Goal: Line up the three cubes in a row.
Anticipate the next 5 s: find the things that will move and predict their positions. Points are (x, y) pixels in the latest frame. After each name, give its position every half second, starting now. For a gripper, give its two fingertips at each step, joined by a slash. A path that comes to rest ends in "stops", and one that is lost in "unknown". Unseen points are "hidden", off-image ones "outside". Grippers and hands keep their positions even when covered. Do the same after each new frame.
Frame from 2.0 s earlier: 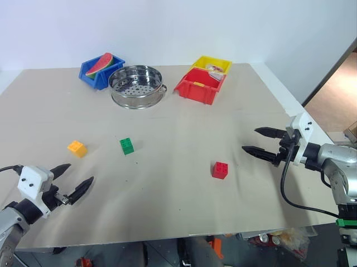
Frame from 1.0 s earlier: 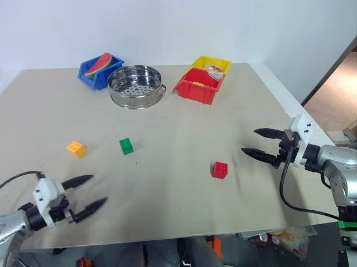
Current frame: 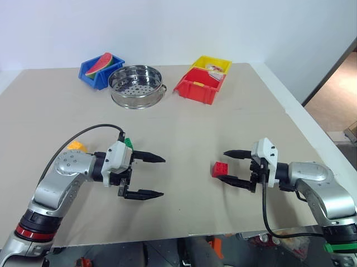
red cube: (220, 170) (219, 168) (212, 159) (189, 164) stops
green cube: (126, 146) (126, 146) (124, 146) (124, 146) (124, 146) (124, 146) (124, 146) (124, 146) (124, 146) (124, 144) (143, 155)
left gripper: (166, 161)/(164, 194) (167, 156)/(168, 188) (160, 155)/(166, 185) (139, 161)/(148, 187) (131, 152)/(145, 174) (107, 135)/(126, 150) (117, 134)/(129, 151) (120, 138)/(129, 155) (121, 140)/(130, 157) (123, 142)/(130, 150) (141, 151)/(148, 163)
right gripper: (223, 154)/(216, 176) (219, 161)/(214, 175) (213, 153)/(208, 165) (187, 156)/(186, 170) (182, 150)/(184, 172) (184, 141)/(184, 167) (186, 139)/(185, 165) (190, 141)/(188, 167) stops

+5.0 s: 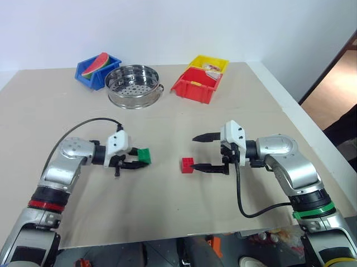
green cube: (144, 156) (154, 169) (157, 170) stops
yellow cube: hidden (74, 150) (74, 150) (74, 150) (74, 150) hidden (74, 150) (74, 150) (74, 150) (81, 149) (117, 163)
left gripper: (142, 152)/(149, 164) (152, 164)/(158, 177) (155, 165)/(161, 178) (158, 165)/(163, 181) (152, 153)/(156, 176) (108, 133)/(122, 150) (62, 127)/(86, 136) (62, 140)/(84, 147) (67, 147)/(86, 152) (78, 147)/(91, 152) (115, 159)/(124, 170)
right gripper: (192, 140)/(190, 166) (192, 141)/(191, 167) (194, 142)/(192, 168) (195, 143)/(193, 169) (192, 135)/(190, 162) (185, 125)/(182, 153) (181, 128)/(179, 156) (182, 129)/(181, 157) (185, 131)/(184, 160) stops

